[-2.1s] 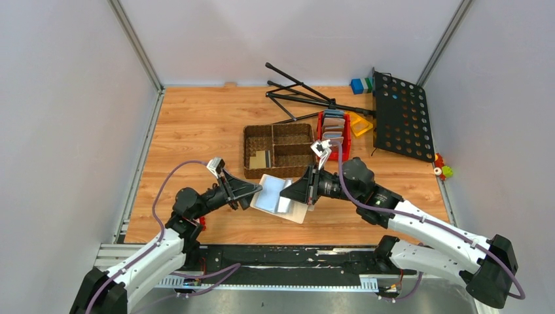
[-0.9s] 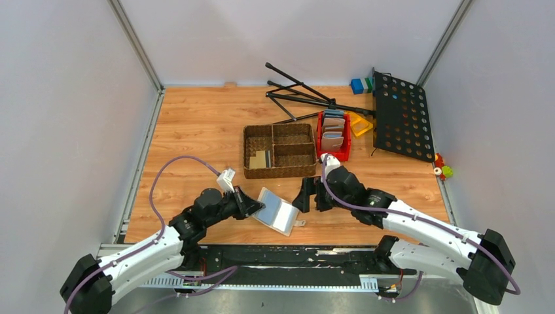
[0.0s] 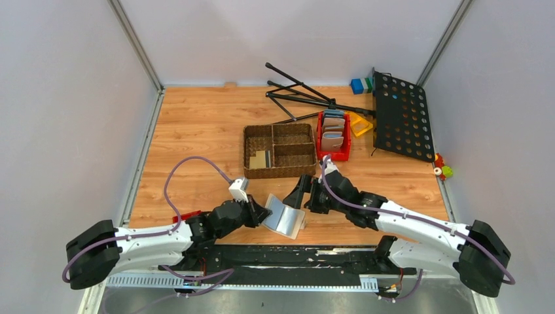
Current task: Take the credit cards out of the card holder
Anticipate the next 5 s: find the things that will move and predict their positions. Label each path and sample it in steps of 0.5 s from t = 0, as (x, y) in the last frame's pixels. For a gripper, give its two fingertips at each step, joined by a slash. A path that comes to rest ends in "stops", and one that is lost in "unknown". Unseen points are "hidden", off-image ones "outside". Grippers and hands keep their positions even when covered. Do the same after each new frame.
robot's right gripper: (284, 201)/(304, 204) (276, 201)/(292, 207) (276, 205)/(291, 211) (272, 203)/(287, 210) (275, 203)/(285, 208) stops

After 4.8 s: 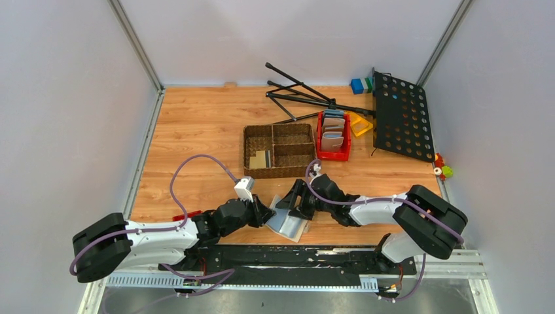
robot's right gripper: (277, 204)/(288, 211) (278, 206)/(287, 212) (283, 210)/(289, 213) (285, 210)/(291, 213) (292, 210)/(303, 213) (289, 203)/(305, 205) (277, 202)/(292, 204) (282, 208)/(296, 209) (296, 209)/(310, 209) (290, 201)/(306, 201) (280, 201)/(295, 200)

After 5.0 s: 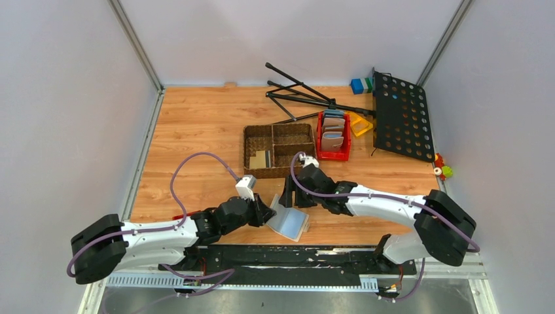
robot's right gripper: (280, 201)/(296, 200) (278, 204)/(292, 203) (286, 210)/(300, 208) (286, 208)/(302, 207) (284, 208)/(296, 215) (283, 209)/(294, 216) (281, 211)/(291, 217) (282, 211)/(291, 215) (286, 214)/(296, 216) (303, 226)/(313, 228) (302, 224)/(316, 226)

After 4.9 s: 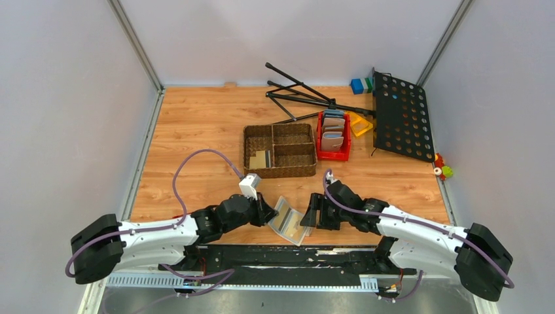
cream card holder with clear sleeves: (290, 220) (290, 222) (290, 222) (284, 211) (277, 198) (285, 194) (286, 193) (286, 196) (286, 200) (285, 203) (284, 204)
gold credit card: (297, 226) (297, 227) (297, 227) (292, 215) (289, 200) (298, 196) (297, 195) (295, 197) (294, 200) stops
robot's left gripper: (277, 212)/(277, 212) (276, 214)/(281, 215) (282, 220)/(282, 220) (275, 207)/(275, 207) (267, 195)/(267, 195) (277, 194)/(277, 194) (277, 193)/(277, 193) (271, 195)/(275, 193) (262, 190)/(268, 189) (283, 204)/(285, 203) (280, 203)/(283, 202)
robot's right gripper: (301, 224)/(316, 226) (301, 226)/(311, 227) (301, 226)/(311, 227) (295, 220)/(316, 221) (292, 213)/(306, 211) (293, 208)/(302, 208) (301, 199)/(303, 199) (299, 202)/(300, 202) (302, 207)/(303, 207) (296, 208)/(296, 208) (295, 209)/(296, 209)

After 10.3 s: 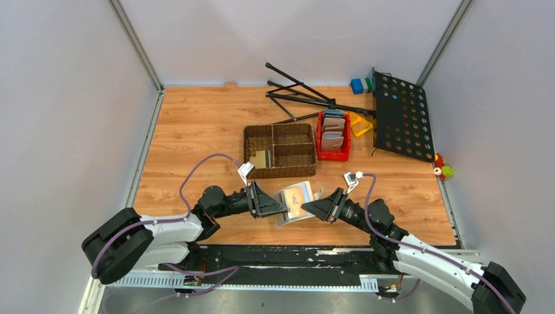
cream card holder with clear sleeves: (293, 204) (295, 204) (295, 207) (294, 210) (291, 210) (290, 209) (294, 207) (299, 204) (303, 204) (306, 203) (308, 205)
gold credit card: (295, 202) (296, 204) (295, 206) (293, 208) (293, 207) (292, 206) (291, 206) (285, 204) (274, 182) (264, 154) (260, 151)
robot's left gripper: (287, 208)/(287, 207) (287, 209)/(287, 208) (285, 211)/(285, 210) (285, 212)/(286, 210) (286, 209)/(286, 209) (288, 208)/(288, 208) (287, 209)/(287, 209) (283, 208)/(283, 208) (268, 178)/(268, 178) (259, 150)/(259, 150) (260, 147)/(260, 147)
robot's right gripper: (302, 205)/(302, 205) (301, 206)/(302, 206) (301, 208)/(301, 209) (299, 210)/(299, 210) (299, 210)/(299, 210) (299, 209)/(299, 209) (304, 206)/(304, 206) (307, 204)/(307, 204) (309, 197)/(310, 197) (315, 195)/(316, 195) (319, 200)/(320, 200)

